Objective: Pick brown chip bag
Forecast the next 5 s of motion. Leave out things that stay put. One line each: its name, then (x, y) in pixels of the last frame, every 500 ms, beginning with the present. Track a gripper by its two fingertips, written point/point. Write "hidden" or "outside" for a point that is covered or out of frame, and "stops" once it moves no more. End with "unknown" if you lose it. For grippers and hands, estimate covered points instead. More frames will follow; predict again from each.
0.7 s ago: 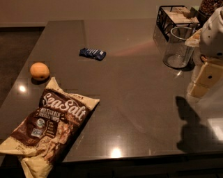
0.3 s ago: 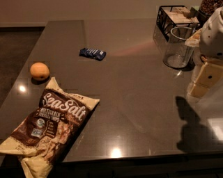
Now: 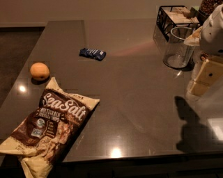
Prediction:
brown chip bag: (51, 125) (51, 125) (51, 125) (51, 125) (51, 125) (51, 125) (49, 123) (51, 119) (61, 111) (86, 100) (102, 86)
robot gripper: (191, 98)/(185, 42) (174, 98)/(164, 43) (147, 105)/(136, 50) (116, 119)/(104, 62) (94, 133)/(85, 78) (79, 140)/(73, 91) (74, 135)/(70, 98) (75, 125)/(72, 101) (86, 111)/(84, 101) (106, 87)/(104, 83) (121, 68)/(119, 65)

